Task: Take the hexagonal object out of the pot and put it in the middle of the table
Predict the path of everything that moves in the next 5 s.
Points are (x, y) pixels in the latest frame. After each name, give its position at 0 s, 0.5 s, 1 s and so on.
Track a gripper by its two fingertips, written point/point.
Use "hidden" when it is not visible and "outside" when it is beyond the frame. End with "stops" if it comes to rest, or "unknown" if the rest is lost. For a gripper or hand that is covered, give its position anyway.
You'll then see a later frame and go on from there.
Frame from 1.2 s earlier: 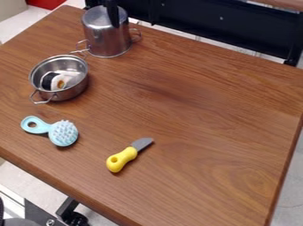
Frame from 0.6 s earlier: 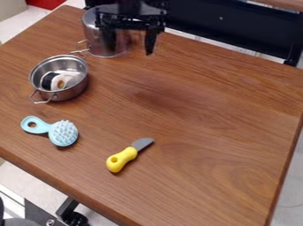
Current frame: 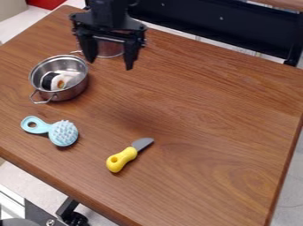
black and white toy sushi roll: (54, 82) (54, 82) (54, 82) (54, 82) (54, 82) (54, 82) (52, 82) (53, 80) (56, 63) (75, 48) (106, 52)
black robot gripper: (91, 63)/(129, 70) (56, 47)/(94, 50) (32, 39)/(68, 41) (32, 51)/(64, 54) (38, 69)/(67, 73) (39, 80)/(67, 84) (41, 82)/(63, 86) (44, 82)/(62, 84) (45, 63)/(65, 64) (64, 49)/(85, 47) (95, 53)/(117, 50)

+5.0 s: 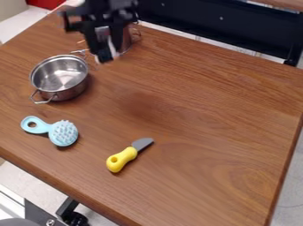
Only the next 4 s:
black and white toy sushi roll: (106, 52) (140, 90) (169, 94) (192, 96) (205, 101) (205, 103) (197, 103) stops
black robot gripper: (95, 53)/(117, 50) (131, 93)/(153, 90) (160, 97)/(183, 94) (183, 99)/(205, 95) (196, 104)/(221, 100) (194, 106)/(228, 101) (177, 98)/(212, 92) (155, 85)/(191, 78) (134, 72)/(171, 65)

